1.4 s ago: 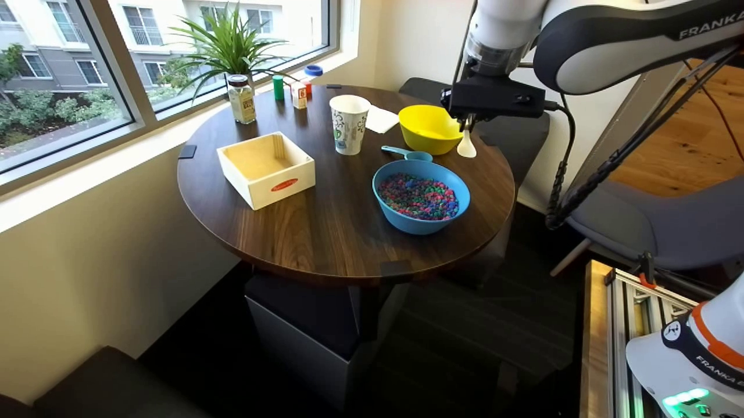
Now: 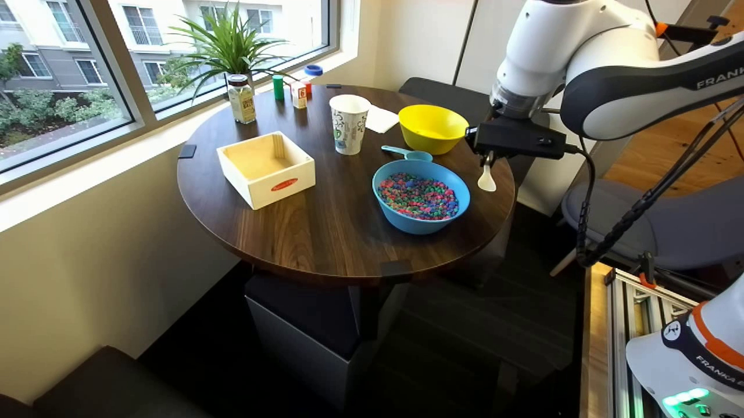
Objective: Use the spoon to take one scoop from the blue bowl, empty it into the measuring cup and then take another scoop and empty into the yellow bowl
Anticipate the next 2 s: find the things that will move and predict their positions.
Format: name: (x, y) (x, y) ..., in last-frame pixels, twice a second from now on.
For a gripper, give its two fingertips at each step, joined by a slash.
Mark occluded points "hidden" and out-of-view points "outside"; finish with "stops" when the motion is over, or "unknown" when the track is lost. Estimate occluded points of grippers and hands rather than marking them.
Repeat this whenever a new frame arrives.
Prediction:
gripper: (489, 164)/(483, 163) (480, 174)/(475, 173) (484, 177)/(470, 175) (495, 164)/(459, 158) (516, 139)/(474, 137)

